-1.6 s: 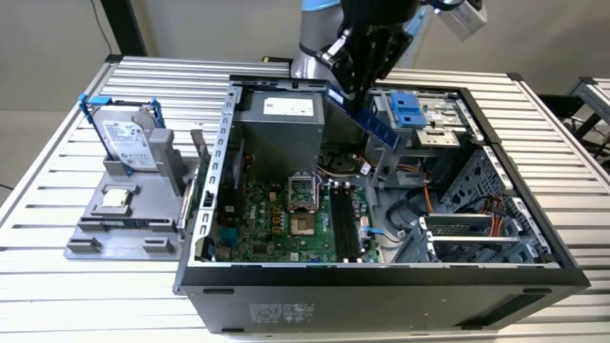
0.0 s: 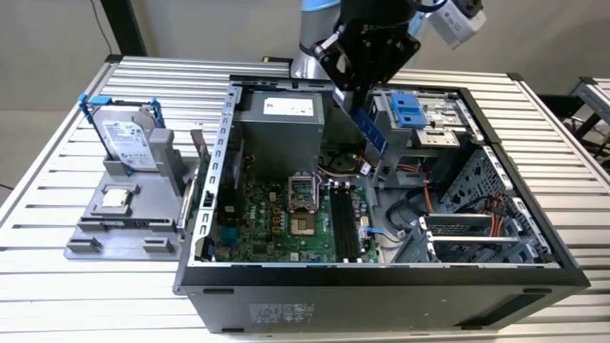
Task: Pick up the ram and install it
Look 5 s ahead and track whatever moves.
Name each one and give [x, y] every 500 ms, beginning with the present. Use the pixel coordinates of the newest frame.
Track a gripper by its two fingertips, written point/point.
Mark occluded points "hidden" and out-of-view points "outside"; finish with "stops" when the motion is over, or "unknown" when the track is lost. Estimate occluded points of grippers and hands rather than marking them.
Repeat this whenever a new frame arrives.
gripper: [352, 110]/[352, 110] [353, 111]/[353, 111] [353, 111]/[353, 111] [356, 111]/[356, 111] [358, 111]/[358, 111] [358, 111]/[358, 111] [358, 114]/[358, 114] [358, 116]/[358, 116] [359, 117]/[359, 117] stops

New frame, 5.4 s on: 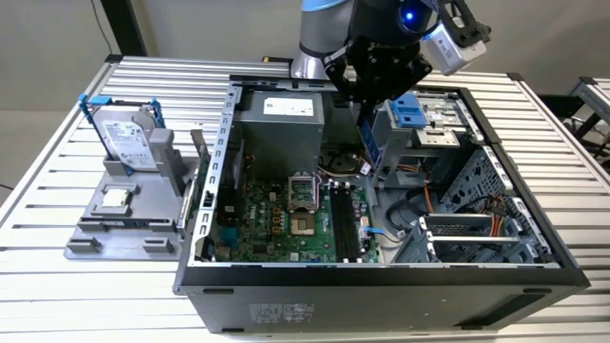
blue RAM stick: [364, 132] [365, 134] [365, 136] [365, 138] [366, 140] [366, 142] [366, 143] [365, 146] [364, 147] stops
gripper: [361, 122]/[361, 122] [361, 125]/[361, 125] [361, 127]/[361, 127] [361, 130]/[361, 130] [362, 132]/[362, 132] [362, 134]/[362, 134] [362, 137]/[362, 137] [362, 139]/[362, 139] [361, 140]/[361, 140] stops

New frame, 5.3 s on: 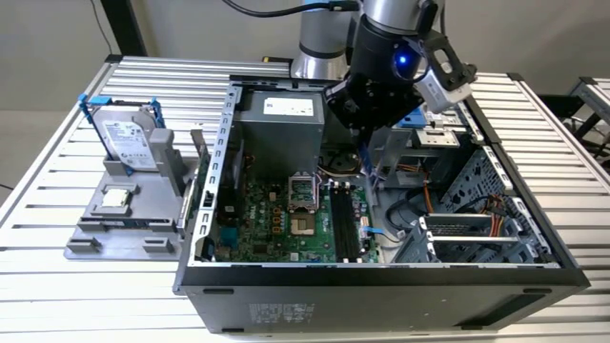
blue RAM stick: [363, 152] [363, 153] [363, 154] [363, 155] [362, 156] [361, 159] [361, 163] [360, 166] [359, 170] [357, 174] [356, 179]
gripper: [360, 145]/[360, 145] [359, 146]/[359, 146] [359, 146]/[359, 146] [359, 146]/[359, 146] [359, 149]/[359, 149] [358, 153]/[358, 153] [357, 156]/[357, 156] [356, 158]/[356, 158] [355, 161]/[355, 161] [354, 166]/[354, 166] [353, 170]/[353, 170]

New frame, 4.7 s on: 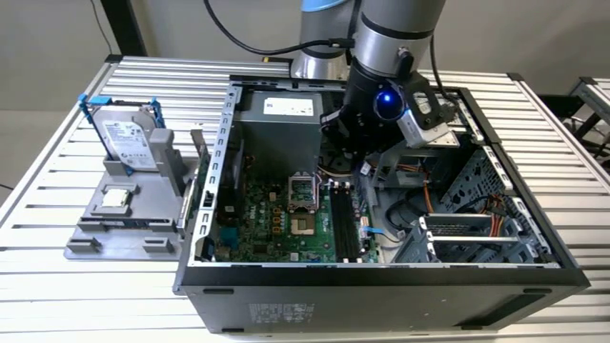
blue RAM stick: [356, 176] [356, 180] [356, 184] [356, 186] [356, 189] [356, 192] [356, 195] [356, 197] [357, 200] [357, 202] [357, 205]
gripper: [354, 167]/[354, 167] [353, 171]/[353, 171] [353, 174]/[353, 174] [353, 177]/[353, 177] [353, 179]/[353, 179] [354, 182]/[354, 182] [354, 187]/[354, 187] [355, 190]/[355, 190] [356, 194]/[356, 194] stops

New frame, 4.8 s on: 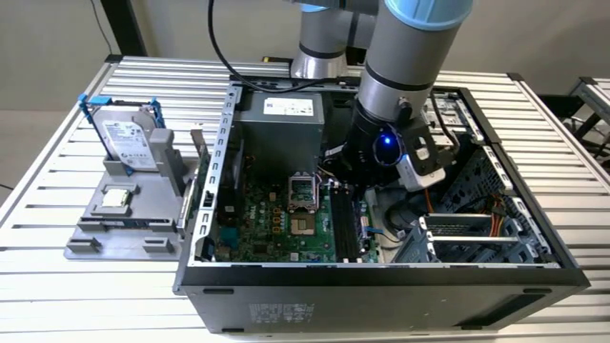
blue RAM stick: [357, 204] [357, 207] [356, 209] [356, 211] [356, 212] [356, 214] stops

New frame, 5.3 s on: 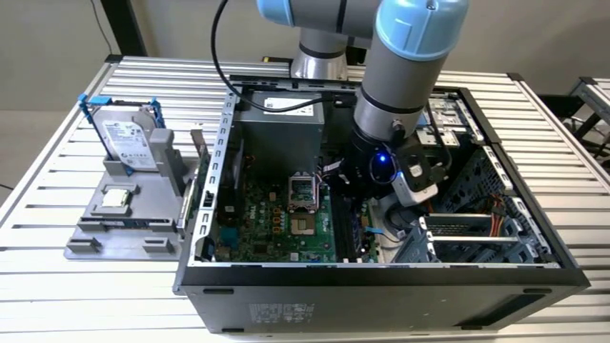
gripper: [353, 209]/[353, 209] [353, 209]/[353, 209] [353, 209]/[353, 209] [353, 209]/[353, 209] [353, 210]/[353, 210] [353, 211]/[353, 211] [353, 211]/[353, 211] [352, 211]/[352, 211] [379, 206]/[329, 205] [380, 204]/[329, 202] [384, 195]/[332, 194]

